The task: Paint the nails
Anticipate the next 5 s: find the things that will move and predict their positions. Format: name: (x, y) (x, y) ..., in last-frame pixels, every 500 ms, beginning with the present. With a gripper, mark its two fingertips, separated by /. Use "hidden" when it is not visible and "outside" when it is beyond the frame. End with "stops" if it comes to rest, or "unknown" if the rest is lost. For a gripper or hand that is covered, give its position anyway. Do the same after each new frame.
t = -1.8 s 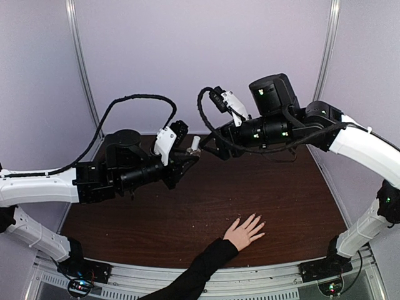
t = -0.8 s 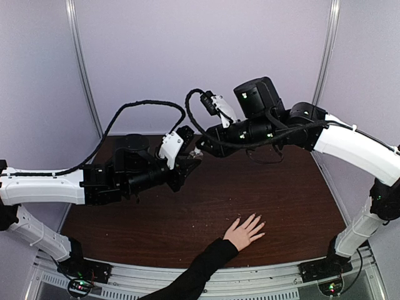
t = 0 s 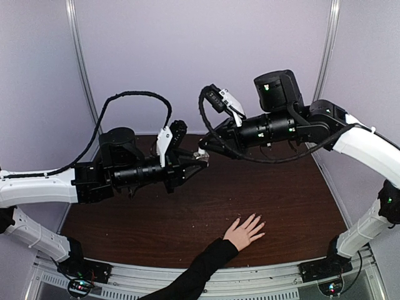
glass nail polish bottle: (201, 158) (208, 172) (205, 176) (199, 166) (199, 161) (198, 160) (199, 159) (203, 162) (207, 168) (210, 174) (207, 166)
white brush cap: (202, 146) (208, 158) (207, 162) (202, 154) (203, 150) (203, 150) (204, 149) (206, 150) (209, 155) (212, 161) (209, 154)
robot's left gripper: (203, 160)/(206, 165) (214, 174)/(214, 181) (216, 183)/(213, 191) (202, 164)/(204, 171) (199, 160)/(203, 166) (198, 158)/(203, 164) (199, 159)/(203, 164) (203, 161)/(206, 167) (211, 170)/(212, 177) (213, 175)/(213, 181) (203, 158)/(207, 163)
robot's right gripper: (201, 143)/(203, 141) (207, 155)/(207, 151) (211, 166)/(206, 148) (210, 141)/(218, 121) (203, 147)/(214, 138) (200, 154)/(207, 149) (203, 150)/(205, 149) (205, 150)/(207, 148) (210, 156)/(211, 153) (209, 161)/(211, 145) (208, 147)/(217, 138)

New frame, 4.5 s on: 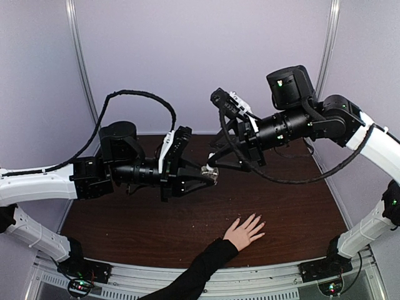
glass nail polish bottle: (210, 174) (207, 166) (203, 159) (201, 153) (203, 154) (206, 160) (210, 167) (212, 172) (208, 163) (206, 157) (206, 155)
white brush cap: (212, 161) (209, 154) (206, 148) (204, 143) (205, 143) (208, 147) (210, 153) (213, 157) (210, 150) (209, 146) (209, 145)
robot's left gripper: (213, 175)/(213, 181) (203, 158)/(207, 163) (202, 157)/(206, 162) (200, 154)/(204, 158) (203, 156)/(207, 160) (212, 165)/(214, 171) (215, 171)/(215, 178) (218, 175)/(216, 182) (210, 163)/(213, 169) (204, 154)/(208, 159) (205, 155)/(210, 160)
robot's right gripper: (209, 161)/(211, 145) (208, 147)/(217, 138) (204, 144)/(214, 140) (203, 141)/(207, 140) (202, 143)/(205, 141) (208, 149)/(209, 146) (210, 153)/(210, 150) (211, 160)/(210, 147) (208, 156)/(212, 140) (210, 137)/(221, 132) (206, 140)/(213, 138)

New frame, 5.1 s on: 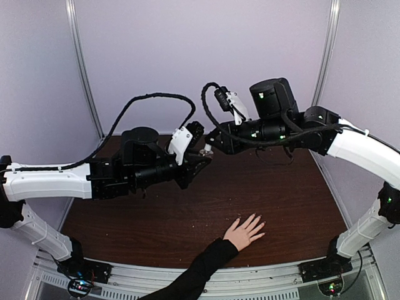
robot's left gripper: (205, 155)/(209, 160) (206, 155)/(210, 160) (213, 161)/(215, 167) (214, 160)/(215, 166) (207, 156)/(210, 162) (207, 156)/(210, 162) (207, 156)/(210, 161) (208, 158)/(212, 163) (209, 158)/(212, 164) (210, 160)/(213, 165) (211, 162)/(214, 167)
robot's right gripper: (207, 139)/(211, 138) (205, 139)/(207, 137) (210, 143)/(211, 140) (208, 152)/(216, 135) (209, 139)/(219, 130) (203, 144)/(210, 139) (204, 143)/(206, 141) (208, 139)/(210, 136) stops

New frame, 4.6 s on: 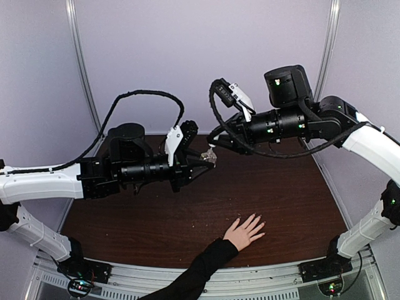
glass nail polish bottle: (209, 158) (209, 158) (209, 158) (209, 158) (208, 157) (203, 162) (195, 161) (194, 162) (195, 163) (199, 165) (200, 165)
white brush cap: (214, 141) (216, 141) (218, 141) (219, 141) (231, 132) (250, 167) (265, 185) (264, 194) (268, 201) (276, 207) (275, 215)
robot's left gripper: (210, 160)/(213, 165) (211, 162)/(214, 167) (211, 161)/(214, 167) (210, 160)/(213, 165) (209, 158)/(212, 164) (203, 163)/(206, 168) (195, 163)/(199, 167) (191, 161)/(195, 164) (197, 166)/(200, 170) (199, 167)/(202, 170) (200, 168)/(203, 171)
robot's right gripper: (209, 138)/(212, 136) (207, 137)/(210, 135) (211, 137)/(213, 135) (214, 139)/(216, 136) (226, 128)/(229, 126) (246, 165)/(248, 163) (261, 184)/(264, 183) (258, 192)/(260, 191) (265, 200)/(267, 199) (273, 206)/(275, 205) (272, 212)/(274, 212)

